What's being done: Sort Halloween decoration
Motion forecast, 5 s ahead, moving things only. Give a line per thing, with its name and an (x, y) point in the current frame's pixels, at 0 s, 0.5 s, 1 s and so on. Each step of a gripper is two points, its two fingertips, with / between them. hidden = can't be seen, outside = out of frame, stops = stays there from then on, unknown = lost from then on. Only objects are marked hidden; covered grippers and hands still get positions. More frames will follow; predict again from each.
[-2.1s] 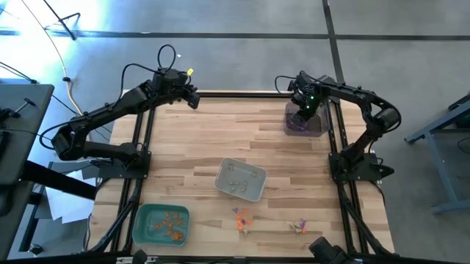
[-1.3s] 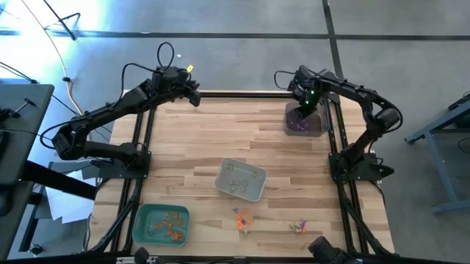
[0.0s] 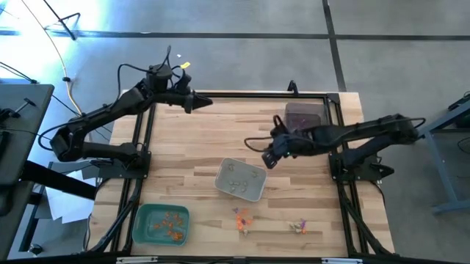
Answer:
robot's left gripper: (212, 102)/(213, 103) (204, 92)/(204, 93) (202, 94)/(202, 95) (204, 101)/(204, 102) (205, 103)/(204, 105) (205, 105)/(204, 107) (205, 105)/(205, 107) stops
robot's right gripper: (265, 148)/(269, 144) (279, 159)/(281, 156) (304, 190)/(305, 188) (310, 208)/(310, 204) (307, 218)/(305, 213) (304, 222)/(302, 217) (307, 225)/(305, 222) (306, 223)/(304, 220) (302, 225)/(300, 221) (300, 221)/(300, 221) (299, 222)/(299, 222)

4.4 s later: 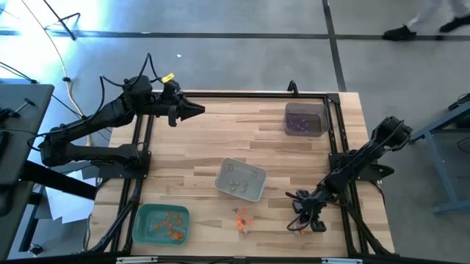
small purple decoration: hidden hidden (295, 216) (291, 184) (294, 132) (299, 112) (296, 117) (294, 122) (293, 126) stops
robot's right gripper: (301, 222)/(300, 220) (300, 221)/(300, 221) (298, 219)/(298, 219) (291, 189)/(291, 189) (289, 132)/(289, 132) (303, 96)/(303, 96) (310, 108)/(310, 108) (303, 117)/(303, 117) (300, 129)/(301, 128) (300, 129)/(303, 127) (304, 122)/(307, 121)

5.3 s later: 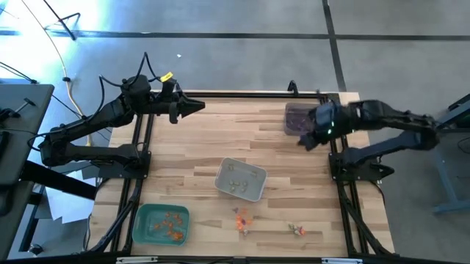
robot's left gripper: (205, 104)/(205, 106) (205, 104)/(205, 106) (204, 106)/(204, 109) (197, 111)/(196, 114) (182, 110)/(180, 113) (179, 110)/(177, 113) (179, 110)/(177, 113) (180, 107)/(178, 110) (180, 107)/(178, 110) (181, 109)/(180, 112) (182, 111)/(180, 113)
robot's right gripper: (300, 142)/(302, 141) (290, 212)/(293, 211) (283, 234)/(287, 232) (290, 227)/(296, 223) (289, 230)/(294, 225) (289, 227)/(294, 223) (291, 226)/(295, 223) (293, 225)/(293, 224) (293, 225)/(293, 224) (283, 232)/(286, 230) (297, 249)/(301, 245)

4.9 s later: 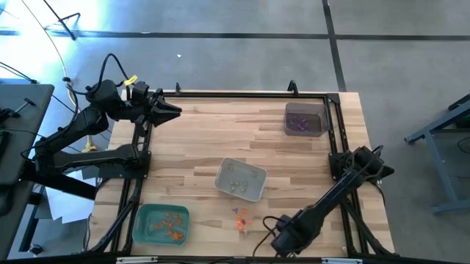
robot's right gripper: (297, 247)/(301, 242) (297, 249)/(301, 244) (299, 249)/(303, 244) (300, 246)/(304, 242) (300, 244)/(302, 241) (302, 244)/(303, 242) (302, 248)/(303, 246) (293, 230)/(294, 228) (276, 190)/(276, 188) (242, 161)/(242, 159) (237, 174)/(237, 172)

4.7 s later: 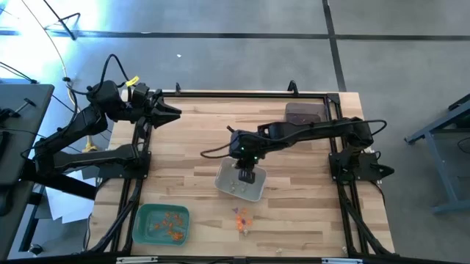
robot's right gripper: (238, 167)/(238, 166) (241, 173)/(242, 172) (238, 172)/(239, 169) (239, 169)/(240, 164) (269, 191)/(272, 186) (269, 237)/(272, 232) (272, 244)/(275, 240) (279, 253)/(282, 248) (277, 254)/(280, 249) (279, 253)/(282, 248) (285, 254)/(287, 249)

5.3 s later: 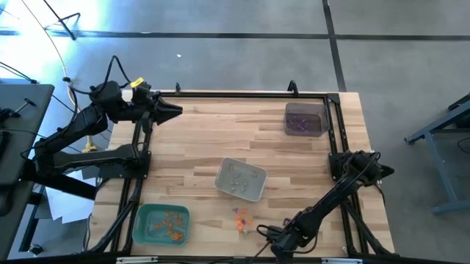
robot's right gripper: (285, 253)/(286, 248) (284, 251)/(286, 246) (284, 248)/(284, 247) (284, 248)/(285, 247) (286, 248)/(286, 248) (288, 250)/(288, 250) (290, 249)/(290, 249) (275, 214)/(275, 214) (256, 165)/(256, 165) (245, 147)/(245, 147) (241, 171)/(241, 171)

